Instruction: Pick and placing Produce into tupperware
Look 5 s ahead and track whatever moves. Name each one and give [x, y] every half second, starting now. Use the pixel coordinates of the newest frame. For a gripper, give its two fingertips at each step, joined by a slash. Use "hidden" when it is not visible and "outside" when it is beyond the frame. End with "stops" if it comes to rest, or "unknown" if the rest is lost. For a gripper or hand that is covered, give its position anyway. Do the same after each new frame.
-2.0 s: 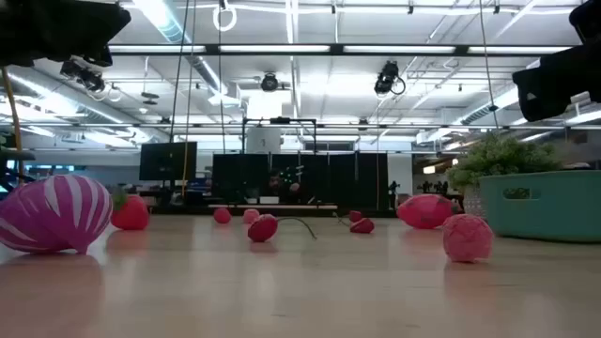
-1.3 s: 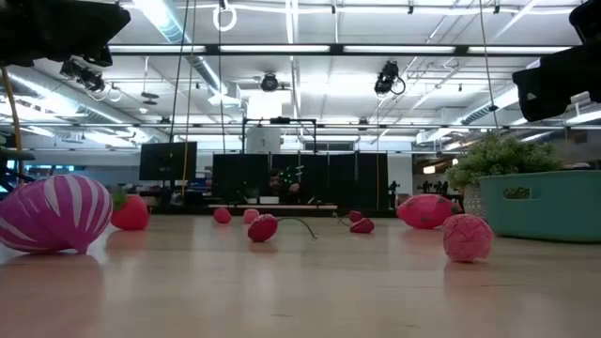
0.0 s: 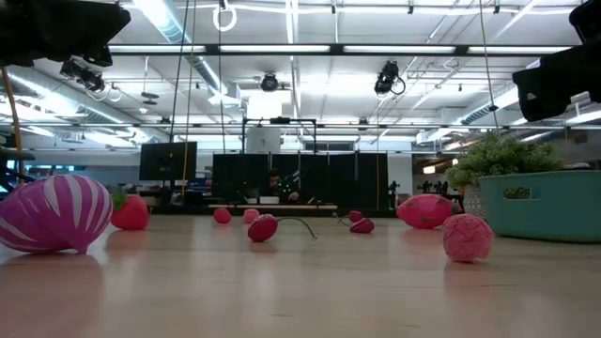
robot's left gripper: [129, 18]/[121, 13] [129, 19]/[121, 13] [130, 19]/[121, 13] [129, 58]/[121, 52] [134, 32]/[127, 24] outside outside outside outside outside outside
robot's right gripper: [543, 65]/[516, 78] [543, 65]/[516, 78] [543, 65]/[516, 78] [543, 65]/[516, 78] [543, 63]/[516, 77] [542, 59]/[515, 70] outside outside [425, 34]/[417, 33] [401, 32]/[395, 31] [400, 124]/[398, 126]

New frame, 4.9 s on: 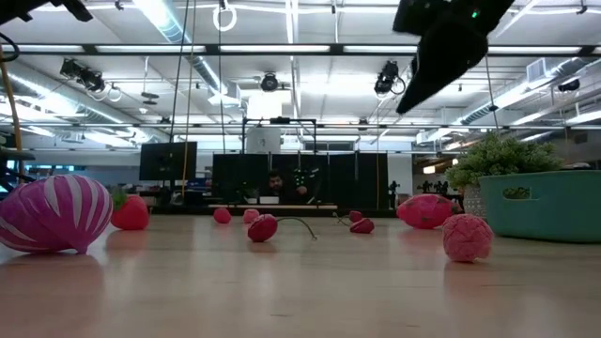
pink dragon fruit: [425, 211] [425, 211] [431, 211] [436, 211] [429, 210] [405, 174] [473, 123] [547, 157] [557, 189] [554, 210] [554, 210]
robot's right gripper: [401, 112]/[399, 114] [406, 176]/[404, 177] [431, 214]/[426, 209] [434, 230]/[433, 223] [423, 222]/[425, 219] [398, 191]/[401, 192] [470, 127]/[470, 136] [550, 175]/[550, 170] [563, 236]/[563, 230] [560, 211]/[553, 209] outside

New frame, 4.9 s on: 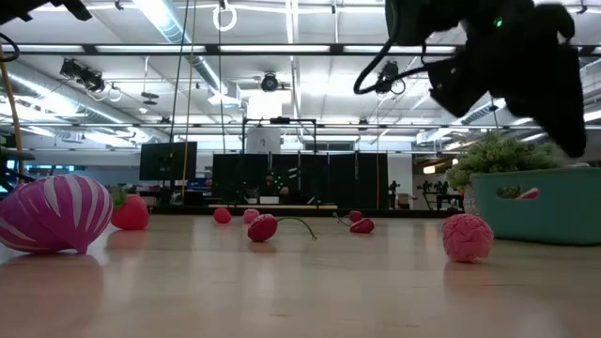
robot's right gripper: [586, 149]/[585, 153] outside outside outside outside outside outside outside outside outside outside

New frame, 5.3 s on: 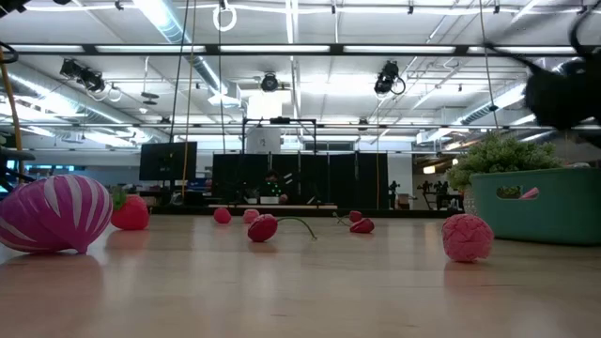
teal plastic basket: [542, 206] [529, 206] [515, 206] [507, 206] stops
red cherry with stem: [355, 216] [355, 216] [355, 216] [355, 216] [355, 216] [355, 216] [355, 216] [356, 216] [360, 217] [366, 217] [352, 204]
robot's right gripper: outside [466, 123]/[477, 131] [471, 164]/[482, 166] [462, 182]/[476, 183] [373, 149]/[383, 153] [348, 191]/[353, 190] [338, 202]/[342, 198] [344, 218]/[346, 213] [347, 224]/[348, 220] [342, 218]/[342, 218] [330, 196]/[330, 196]

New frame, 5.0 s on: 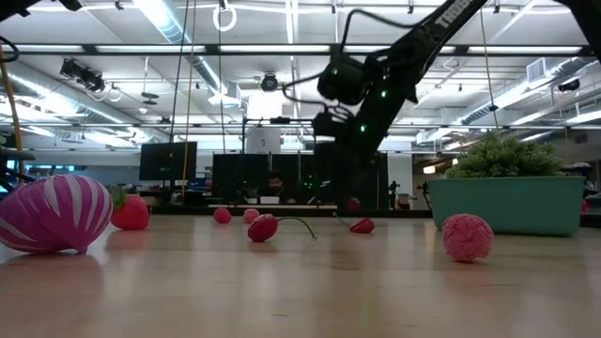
red cherry with stem: [352, 204] [425, 142] [501, 175] hidden hidden hidden hidden hidden hidden hidden hidden
robot's left gripper: outside outside outside outside outside [130, 8]/[135, 6] [137, 14]/[143, 13] [151, 54]/[150, 51] [155, 85]/[155, 84] [157, 162]/[159, 166] [150, 197]/[152, 207]
robot's right gripper: [330, 196]/[330, 196] [396, 139]/[396, 139] [462, 176]/[462, 176] [466, 196]/[468, 195] [386, 93]/[392, 93] [373, 44]/[382, 45] [372, 50]/[380, 50] stops

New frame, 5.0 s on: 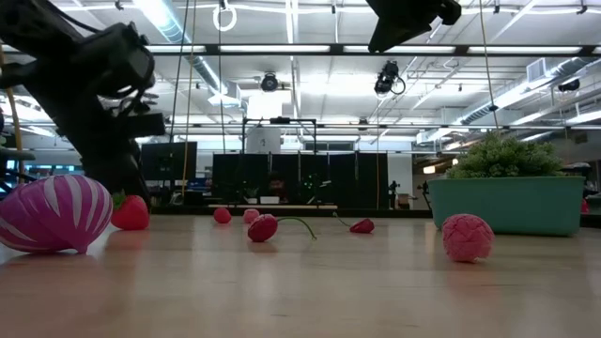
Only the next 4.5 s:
robot's left gripper: [150, 199]/[152, 208] [150, 206]/[153, 215] [174, 202]/[174, 202] [167, 209]/[166, 214] [157, 211]/[159, 220] [156, 220]/[157, 222] [159, 220]/[159, 220] [161, 215]/[163, 219] [154, 203]/[158, 208] [148, 214]/[152, 218]

